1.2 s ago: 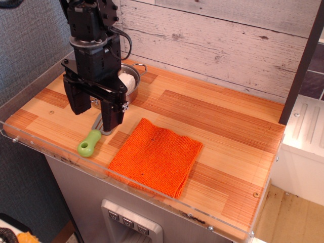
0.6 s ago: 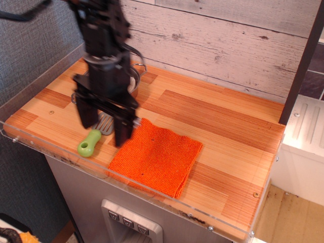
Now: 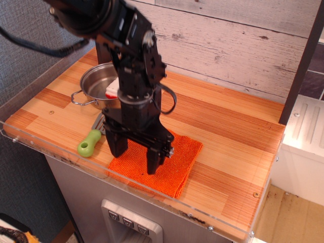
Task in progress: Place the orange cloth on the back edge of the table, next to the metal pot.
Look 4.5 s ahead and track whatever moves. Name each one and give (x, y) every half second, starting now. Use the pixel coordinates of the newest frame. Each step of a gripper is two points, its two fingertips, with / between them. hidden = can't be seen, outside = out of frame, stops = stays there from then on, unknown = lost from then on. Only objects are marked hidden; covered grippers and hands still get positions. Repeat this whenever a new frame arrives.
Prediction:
orange cloth: (156, 158) (156, 158) (158, 157) (172, 137) (191, 111) (199, 102) (201, 97) stops
black robot gripper: (118, 155)/(151, 173) (125, 161)/(157, 178) (128, 159)/(159, 176) (144, 139)/(173, 154) (165, 113)/(193, 126) (173, 104)/(202, 115) (176, 100)/(205, 111) (178, 80)/(210, 91) (167, 61)/(201, 71) (139, 84)/(173, 98)

